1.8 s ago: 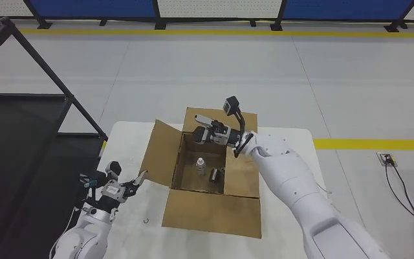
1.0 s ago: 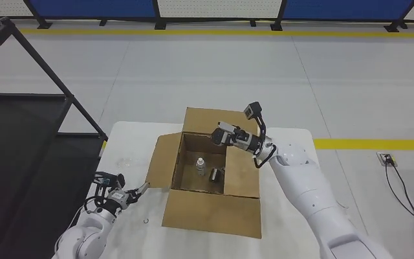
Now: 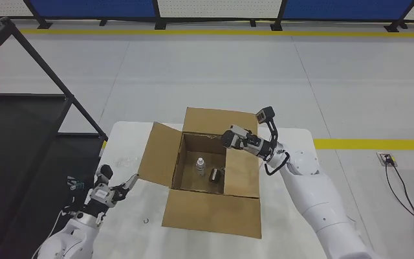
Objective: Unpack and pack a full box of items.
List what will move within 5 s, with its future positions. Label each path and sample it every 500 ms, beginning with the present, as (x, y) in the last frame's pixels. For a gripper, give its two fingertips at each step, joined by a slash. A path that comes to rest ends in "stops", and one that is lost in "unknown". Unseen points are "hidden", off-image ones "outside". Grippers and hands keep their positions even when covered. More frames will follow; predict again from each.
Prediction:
robot's left gripper: (105, 166)/(139, 177) (126, 153)/(162, 181) (193, 149)/(219, 171) (215, 165)/(237, 176) (228, 172)/(247, 178) (240, 163)/(261, 179) (261, 169)/(284, 196) (261, 169)/(284, 196) (271, 175)/(297, 198) (275, 182)/(303, 201) (276, 155)/(300, 171)
robot's right gripper: (232, 128)/(222, 138) (250, 136)/(239, 141) (285, 157)/(269, 155) (302, 161)/(284, 160) (306, 163)/(286, 163) (319, 164)/(296, 162) (348, 174)/(319, 172) (350, 173)/(321, 171) (366, 177)/(333, 173) (394, 182)/(353, 174) (381, 171)/(344, 165)

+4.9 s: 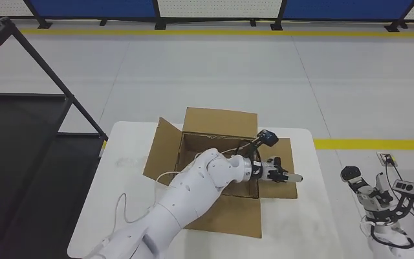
small white bottle: hidden hidden (201, 166) (201, 166) (201, 166) (201, 166) (201, 166) (201, 166) (200, 155) (247, 146) (314, 162)
robot's left gripper: (278, 164)/(304, 181) (232, 131)/(256, 148) (171, 153)/(195, 172) (171, 153)/(195, 172) (147, 148)/(167, 163) (124, 146)/(132, 150) (115, 151)/(115, 143) stops
robot's right gripper: (384, 175)/(346, 168) (334, 160)/(314, 153) (293, 154)/(286, 146) (229, 163)/(243, 150) (216, 161)/(236, 149) (208, 166)/(235, 152) (196, 175)/(220, 155) (192, 172)/(205, 160) (196, 155)/(201, 151) (252, 138)/(260, 136) (318, 157)/(326, 159)

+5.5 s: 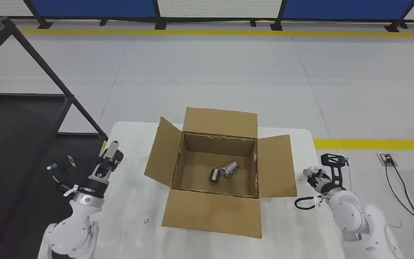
robot's right gripper: (306, 171)/(313, 172) (295, 171)/(317, 174) (302, 146)/(340, 151) (224, 161)/(256, 141) (203, 176)/(226, 155) (205, 181)/(228, 160) (208, 190)/(222, 160) (203, 189)/(217, 159) (203, 193)/(215, 162) (205, 194)/(219, 164) (207, 195)/(218, 170)

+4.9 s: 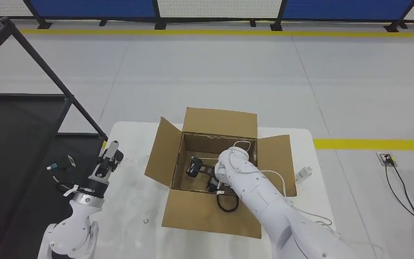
smooth metal cylinder: hidden (210, 177) (206, 159) (204, 148) (213, 166) (275, 194) (307, 218) (300, 203) (300, 199) stops
robot's right gripper: (206, 196)/(219, 168) (209, 184)/(214, 174) (205, 165)/(210, 155) (201, 155)/(206, 144) (211, 170)/(218, 157) (269, 195)/(283, 186) (306, 226)/(321, 223) (294, 203)/(307, 201) (295, 199)/(307, 199) (291, 199)/(309, 198) (287, 199)/(317, 198)

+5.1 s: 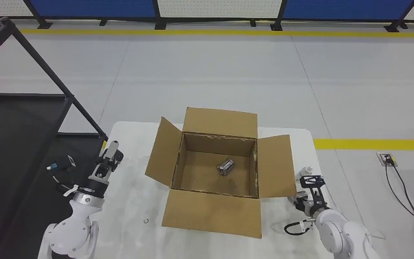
smooth metal cylinder: (299, 196) (300, 197) (300, 201) hidden hidden (311, 222) (315, 232) (314, 227) (311, 220) (306, 208) (304, 203)
robot's right gripper: (287, 198)/(319, 197) (301, 183)/(348, 178) (262, 165)/(302, 142) (230, 162)/(259, 134) (261, 182)/(302, 157) (302, 247)/(341, 238) (319, 251)/(327, 251) (318, 246)/(320, 246) (310, 227)/(324, 228) (296, 215)/(334, 217) (292, 208)/(326, 207)

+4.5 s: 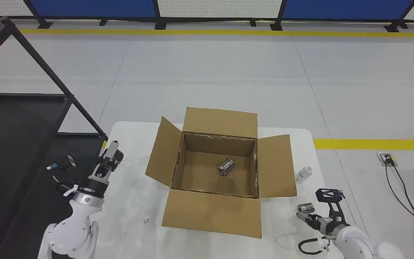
smooth metal cylinder: (306, 208) (304, 203) (301, 198) (299, 196) (297, 195) (295, 195) (294, 196) (294, 196) (294, 196) (293, 196) (290, 195)
robot's right gripper: (296, 215)/(334, 217) (292, 208)/(326, 207) (290, 200)/(311, 196) (291, 197)/(301, 193) (291, 191)/(301, 185) (286, 199)/(292, 189) (286, 201)/(290, 190) (288, 208)/(296, 186) (297, 209)/(310, 178) (307, 199)/(338, 168) (274, 181)/(310, 148)

